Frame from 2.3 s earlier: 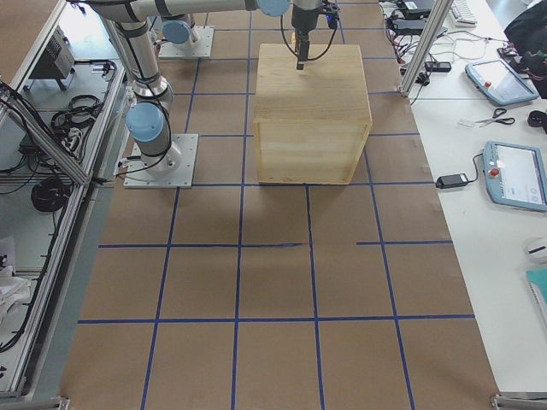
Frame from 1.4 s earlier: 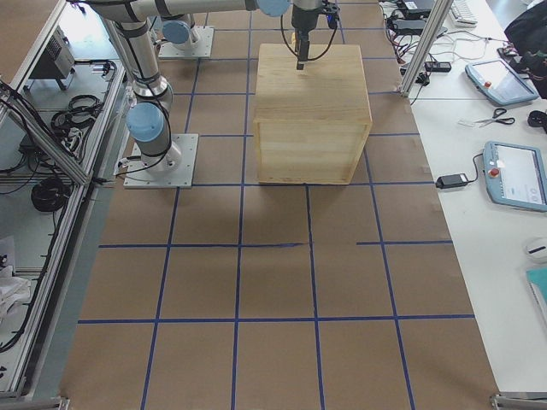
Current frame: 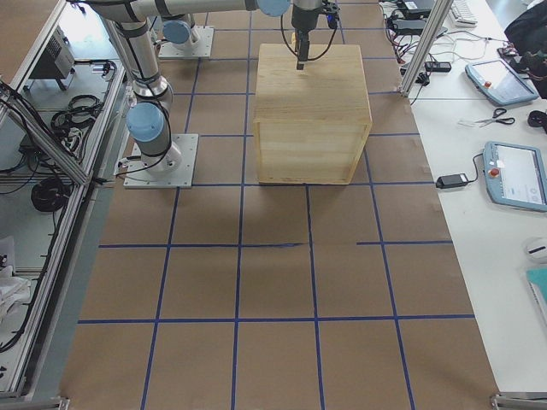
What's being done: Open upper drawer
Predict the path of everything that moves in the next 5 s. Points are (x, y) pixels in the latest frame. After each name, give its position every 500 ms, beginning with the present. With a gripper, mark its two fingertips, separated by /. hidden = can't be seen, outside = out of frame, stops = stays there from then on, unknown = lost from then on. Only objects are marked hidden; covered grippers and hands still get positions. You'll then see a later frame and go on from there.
right gripper: outside outside outside outside outside outside (305, 38)/(305, 32) (306, 41)/(306, 36) (308, 46)/(308, 41) (309, 50)/(309, 44) (311, 54)/(311, 48)

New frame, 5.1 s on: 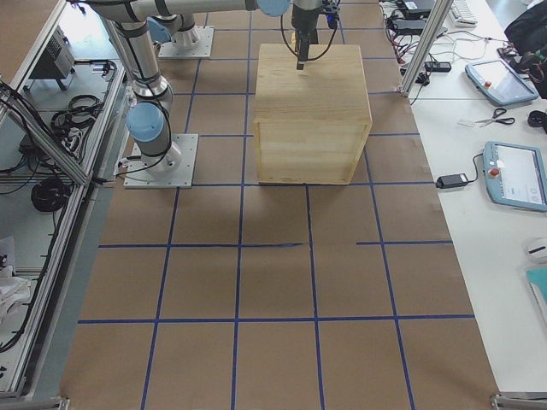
wooden upper drawer: hidden hidden (310, 78) (310, 78) (310, 78) (310, 75) (310, 74) (310, 70) (311, 66) (311, 61) (311, 59)
right gripper: (311, 55)/(311, 49) (312, 53)/(312, 47) (314, 52)/(314, 46) (314, 52)/(314, 46) (314, 53)/(314, 47) (314, 51)/(314, 45) (314, 50)/(314, 44) (314, 47)/(314, 41) (315, 43)/(315, 37) (316, 40)/(316, 34) (316, 38)/(316, 32)

